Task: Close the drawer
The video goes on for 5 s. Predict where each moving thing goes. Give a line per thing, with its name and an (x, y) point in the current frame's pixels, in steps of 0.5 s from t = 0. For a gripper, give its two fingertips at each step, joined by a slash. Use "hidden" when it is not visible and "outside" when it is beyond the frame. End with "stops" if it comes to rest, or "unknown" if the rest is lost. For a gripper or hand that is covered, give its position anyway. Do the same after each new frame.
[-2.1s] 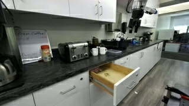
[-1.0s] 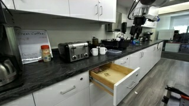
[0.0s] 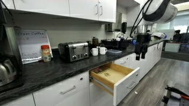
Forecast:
white-fronted wooden drawer: (115, 80) (115, 80) (115, 80) (115, 80) (115, 80) (115, 80) (115, 80) (115, 80) (114, 80) (112, 79) (110, 78)
gripper: (142, 59)/(138, 60) (145, 69)/(140, 71) (146, 76)/(142, 78) (143, 80)/(139, 83) (141, 80)/(137, 83) (141, 80)/(137, 83) (139, 79)/(135, 83) (137, 81)/(134, 86) (134, 82)/(132, 87) (131, 81)/(129, 87) (127, 80)/(125, 85)

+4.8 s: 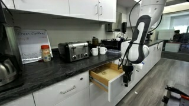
white-fronted wooden drawer: (111, 79) (108, 77) (106, 76) (104, 76) (103, 75) (101, 74) (99, 73) (98, 73) (97, 73) stops
gripper: (129, 80)/(126, 86) (125, 79)/(122, 84) (121, 77)/(118, 82) (119, 76)/(116, 81) (116, 73)/(113, 78) (114, 72)/(110, 77) (112, 71)/(108, 76) (109, 70)/(106, 75) (107, 69)/(103, 73) (107, 68)/(103, 73) (113, 70)/(109, 74)

